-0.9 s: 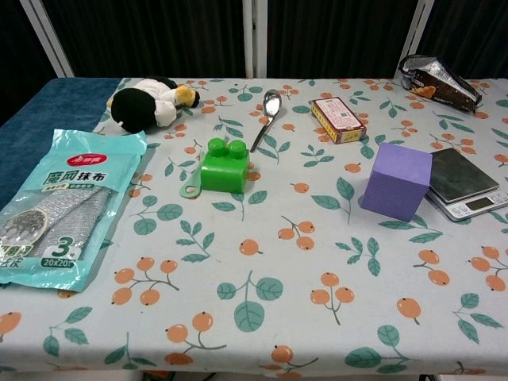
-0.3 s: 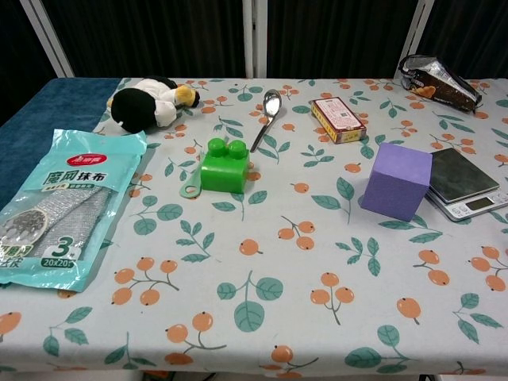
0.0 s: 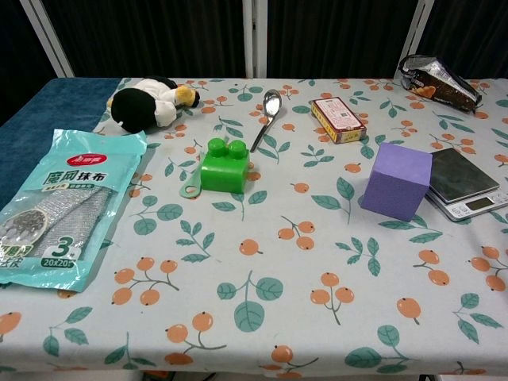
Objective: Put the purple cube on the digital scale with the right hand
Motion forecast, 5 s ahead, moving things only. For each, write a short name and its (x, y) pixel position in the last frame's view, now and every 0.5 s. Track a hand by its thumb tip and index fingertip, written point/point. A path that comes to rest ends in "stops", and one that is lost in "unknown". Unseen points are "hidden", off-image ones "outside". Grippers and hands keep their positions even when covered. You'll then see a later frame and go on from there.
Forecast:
purple cube: (397, 181) (397, 181) (397, 181) (397, 181) (397, 181) (397, 181) (395, 181) (392, 174) (441, 142) (477, 141) (475, 154)
right robot hand: outside (506, 222)/(497, 197) (506, 230)/(471, 205) (506, 240)/(459, 211) (506, 230)/(456, 198) (482, 206)/(425, 136) (441, 196)/(376, 116) (414, 191)/(359, 137) (462, 162)/(421, 121) (499, 161)/(463, 119) (496, 171)/(463, 129)

